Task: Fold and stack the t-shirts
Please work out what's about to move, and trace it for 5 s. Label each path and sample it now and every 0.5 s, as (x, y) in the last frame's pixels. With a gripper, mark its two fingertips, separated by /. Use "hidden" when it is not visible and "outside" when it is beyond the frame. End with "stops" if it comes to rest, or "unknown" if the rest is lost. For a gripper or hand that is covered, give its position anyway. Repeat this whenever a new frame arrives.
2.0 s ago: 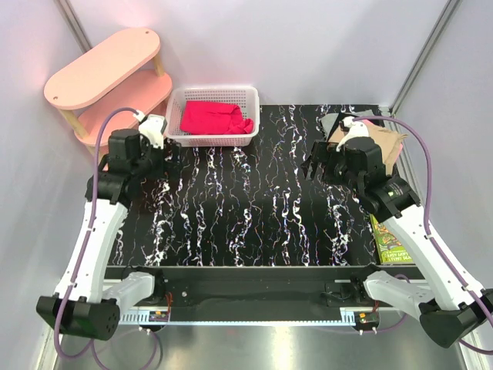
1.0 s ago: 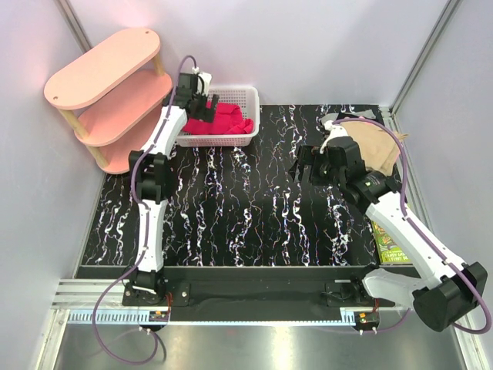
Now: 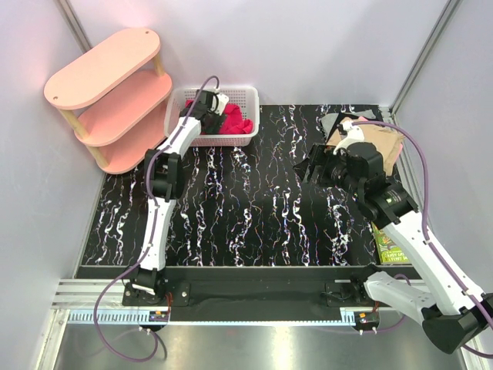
red t-shirt: (216, 118) (219, 119) (180, 86) (232, 170) (246, 200) (232, 204) (219, 209) (206, 213) (206, 213) (210, 212) (254, 228)
robot's left gripper: (201, 126)/(213, 133) (203, 123)/(203, 123) (167, 50)/(167, 50) (229, 138)/(229, 138) (221, 198)/(221, 198) (182, 199)/(182, 199) (179, 209)/(182, 212) (175, 211)/(176, 211) (173, 210)/(174, 210) (167, 194)/(167, 194) (154, 192)/(160, 197)
robot's right gripper: (294, 167)/(316, 168) (293, 167)/(314, 169) (292, 178)/(311, 179) (297, 186)/(314, 187) (301, 190)/(318, 190) (283, 207)/(300, 208) (250, 223)/(267, 222) (232, 204)/(250, 201) (234, 204)/(243, 201) (237, 190)/(237, 190) (272, 185)/(272, 185)

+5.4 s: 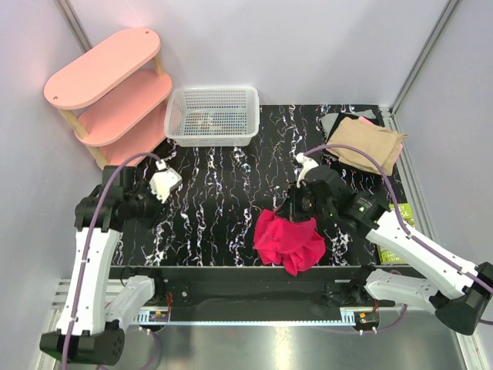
red t-shirt: (289, 241) (275, 221) (285, 221) (283, 221) (283, 221) (284, 221) (280, 207) (273, 189) (250, 221) (245, 227) (241, 225)
robot's left gripper: (163, 212)/(167, 217) (209, 222)/(211, 227) (238, 231)/(242, 245) (252, 208)/(267, 228) (243, 211)/(255, 218) (252, 225)/(259, 230) (247, 211)/(247, 211) (194, 163)/(194, 163) (176, 182)/(176, 182) (184, 200)/(184, 200) (151, 154)/(169, 171)
robot's right gripper: (277, 213)/(277, 213) (274, 179)/(274, 179) (293, 187)/(293, 187) (294, 186)/(294, 186) (295, 186)/(295, 186) (295, 186)/(295, 186) (296, 179)/(296, 179) (305, 173)/(305, 173) (313, 200)/(313, 200) (288, 200)/(288, 200) (290, 175)/(310, 180)

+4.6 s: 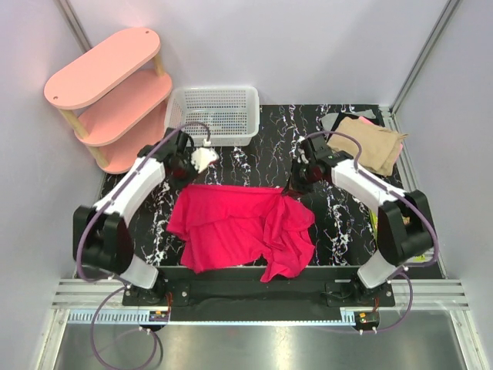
red t-shirt: (243, 228) (240, 224) (240, 224) (240, 224) (240, 224) (240, 224) (240, 224) (238, 219) (231, 205) (262, 217) (318, 249)
robot's left gripper: (185, 187)/(185, 187) (147, 156)/(167, 174) (158, 196)/(173, 213) (169, 198)/(183, 214) (172, 201)/(185, 216) (178, 200)/(189, 214) (178, 200)/(189, 214) (183, 209)/(183, 209) (158, 160)/(158, 160) (115, 156)/(116, 156) (53, 175)/(55, 176)
robot's right gripper: (285, 194)/(285, 195) (294, 180)/(307, 183) (273, 211)/(286, 216) (268, 214)/(279, 219) (269, 219)/(279, 224) (269, 220)/(279, 226) (270, 219)/(271, 220) (270, 219)/(270, 219) (281, 179)/(281, 179) (346, 187)/(346, 187) (394, 214)/(394, 214)

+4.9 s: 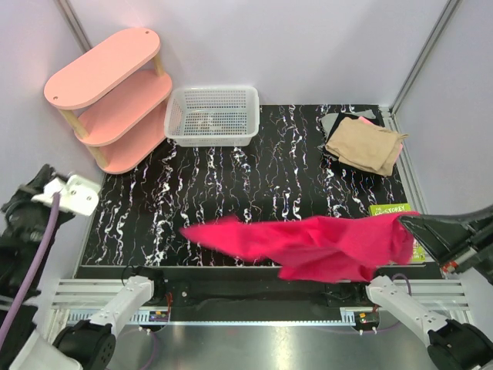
red t-shirt: (316, 245) (323, 258) (298, 240) (234, 202) (228, 196) (235, 195) (237, 194) (240, 194) (242, 193) (240, 187) (228, 187)
robot's left gripper: (51, 162)/(54, 164) (121, 171)/(140, 195) (159, 190)/(175, 213) (103, 169)/(124, 173) (183, 217)/(191, 239) (202, 234)/(207, 259) (214, 245)/(216, 269) (214, 251)/(215, 274) (216, 255)/(217, 264) (208, 211)/(208, 211) (143, 176)/(143, 176)
robot's right gripper: (400, 210)/(400, 210) (354, 211)/(354, 211) (284, 156)/(284, 156) (206, 142)/(206, 142) (248, 130)/(248, 130) (255, 135)/(255, 135) (267, 130)/(267, 130) (273, 130)/(273, 130) (277, 130)/(277, 130) (283, 129)/(283, 129) (313, 135)/(313, 135)

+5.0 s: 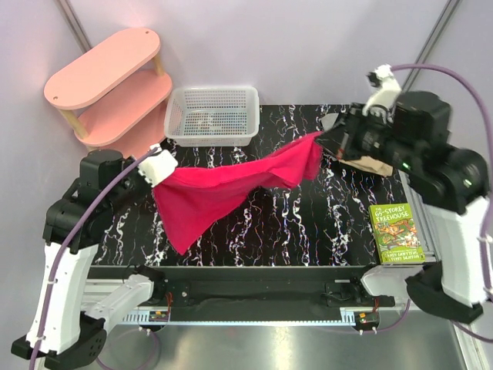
red t-shirt: (227, 187) (245, 212) (239, 230) (239, 197) (246, 216) (244, 204) (242, 187) (244, 191) (261, 202) (248, 174) (246, 185)
robot's left gripper: (140, 176)/(140, 176) (109, 173)/(109, 173) (118, 193)/(118, 193) (108, 157)/(108, 157) (92, 189)/(92, 189) (152, 171)/(152, 171) (150, 157)/(150, 157) (148, 154)/(148, 154) (139, 176)/(139, 176) (151, 164)/(151, 164) (109, 163)/(109, 163)
robot's right gripper: (317, 137)/(317, 137) (345, 192)/(345, 192) (338, 192)/(338, 192) (333, 157)/(333, 157) (375, 186)/(375, 186) (320, 166)/(320, 166) (329, 147)/(329, 147) (328, 147)/(328, 147) (356, 171)/(356, 171) (321, 153)/(321, 153) (372, 167)/(372, 167)

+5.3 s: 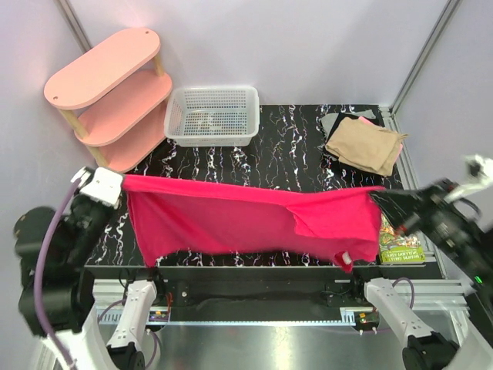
red t-shirt: (254, 220) (240, 212) (238, 202) (239, 198) (238, 195) (238, 206) (236, 207) (236, 207) (236, 207) (236, 210) (239, 222)
robot's left gripper: (120, 176)/(120, 176) (152, 175)/(152, 175) (153, 169)/(153, 169) (156, 165)/(156, 165) (156, 158)/(156, 158) (155, 179)/(155, 179) (136, 163)/(161, 178) (162, 200)/(179, 216) (161, 207)/(176, 224) (164, 210)/(175, 227) (155, 223)/(165, 242)
robot's right gripper: (372, 186)/(372, 186) (324, 143)/(324, 143) (319, 155)/(319, 155) (312, 151)/(312, 151) (307, 143)/(307, 143) (307, 171)/(312, 173) (292, 178)/(314, 184) (279, 204)/(301, 211) (277, 213)/(298, 220) (280, 224)/(300, 232) (288, 234)/(310, 243)

